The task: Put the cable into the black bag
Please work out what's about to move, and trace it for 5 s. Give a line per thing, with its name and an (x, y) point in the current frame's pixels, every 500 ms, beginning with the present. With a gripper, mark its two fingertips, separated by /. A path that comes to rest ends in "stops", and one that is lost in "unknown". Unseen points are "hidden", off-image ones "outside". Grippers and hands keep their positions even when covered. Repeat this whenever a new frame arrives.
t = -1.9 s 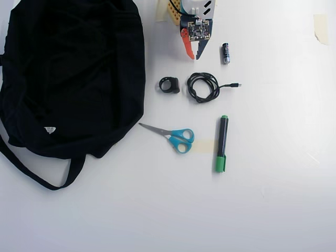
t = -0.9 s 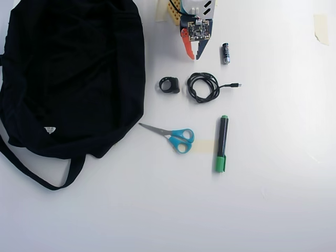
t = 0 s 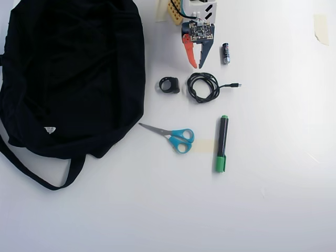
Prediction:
orange and grey gripper: (196, 68)/(200, 68) (209, 87)/(214, 87) (215, 110)/(221, 111) (221, 127)/(227, 128) (218, 131)/(225, 132) (214, 131)/(221, 132) (211, 123)/(217, 124) (205, 97)/(210, 98) (200, 74)/(205, 73) (203, 69)/(207, 67) (211, 67)/(216, 65)

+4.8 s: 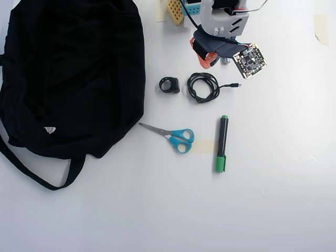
orange and grey gripper: (207, 68)/(212, 66) (207, 72)/(218, 63) (195, 85)/(216, 63) (189, 97)/(211, 70) (190, 106)/(209, 79) (187, 110)/(207, 82) (185, 114)/(205, 85) (184, 114)/(204, 85) (184, 115)/(203, 86) (184, 114)/(202, 86) (189, 108)/(202, 87)

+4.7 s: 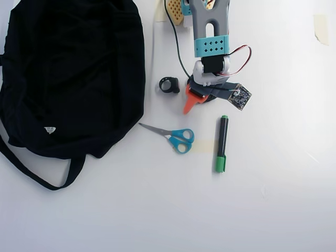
coiled black cable: (208, 87) (208, 86) (208, 78) (208, 77) (218, 79) (229, 80) (232, 81) (211, 85) (172, 82) (126, 67) (92, 54)
orange and grey gripper: (185, 114)/(202, 87) (192, 104)/(202, 87) (198, 92)/(202, 87) (199, 91)/(202, 87) (205, 93)/(209, 88) (210, 91)/(216, 87) (208, 85)/(215, 82) (187, 82)/(195, 81) (151, 72)/(158, 76) (110, 52)/(115, 59) (83, 38)/(86, 45)

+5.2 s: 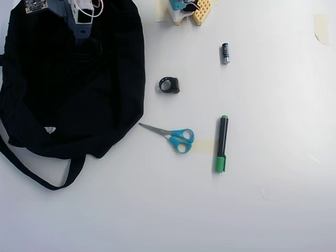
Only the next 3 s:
orange and grey gripper: (78, 38)/(79, 45) (75, 29)/(81, 45) (167, 82)/(172, 84) (188, 59)/(192, 61) (199, 59)/(203, 60) (195, 60)/(198, 61) (194, 59)/(198, 60)

